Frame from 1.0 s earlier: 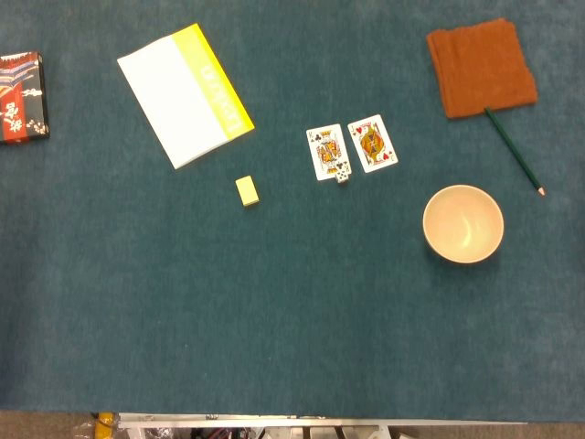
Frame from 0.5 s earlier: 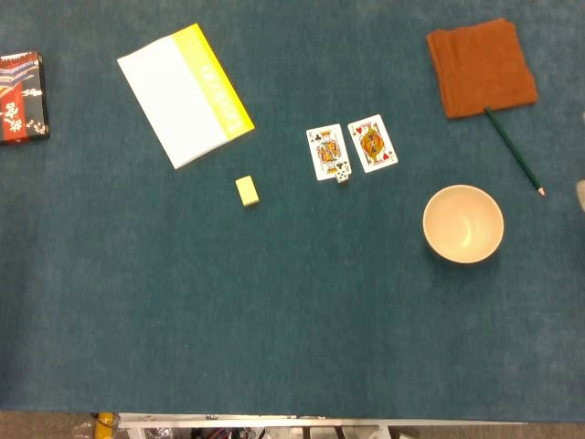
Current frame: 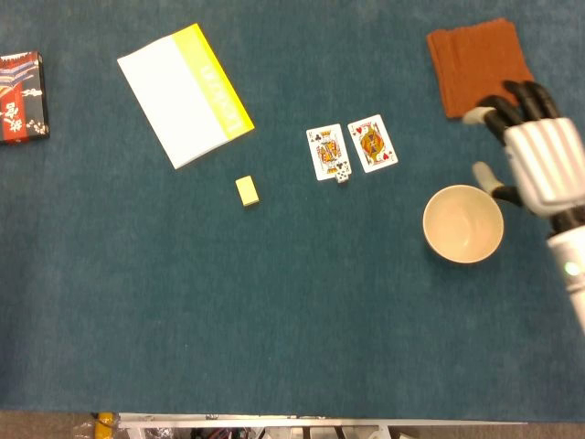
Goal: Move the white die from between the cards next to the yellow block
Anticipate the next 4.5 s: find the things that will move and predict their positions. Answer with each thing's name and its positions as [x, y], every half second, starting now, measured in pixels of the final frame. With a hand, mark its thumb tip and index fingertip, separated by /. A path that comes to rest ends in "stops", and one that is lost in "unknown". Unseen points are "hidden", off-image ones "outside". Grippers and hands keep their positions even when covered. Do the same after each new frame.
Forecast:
white die: [342, 177] [342, 177] [342, 177] [342, 177] [343, 176] [341, 171] [343, 163] [287, 186] [257, 226] [252, 236]
five-fingered robot hand: [478, 166]/[465, 119] [403, 170]/[394, 134] [360, 180]/[351, 150] [352, 186]/[344, 160] [347, 184]/[342, 165] [343, 180]/[340, 162] [347, 172]/[343, 155] [339, 155]/[326, 113] [391, 146]/[375, 92] [520, 164]/[514, 105]

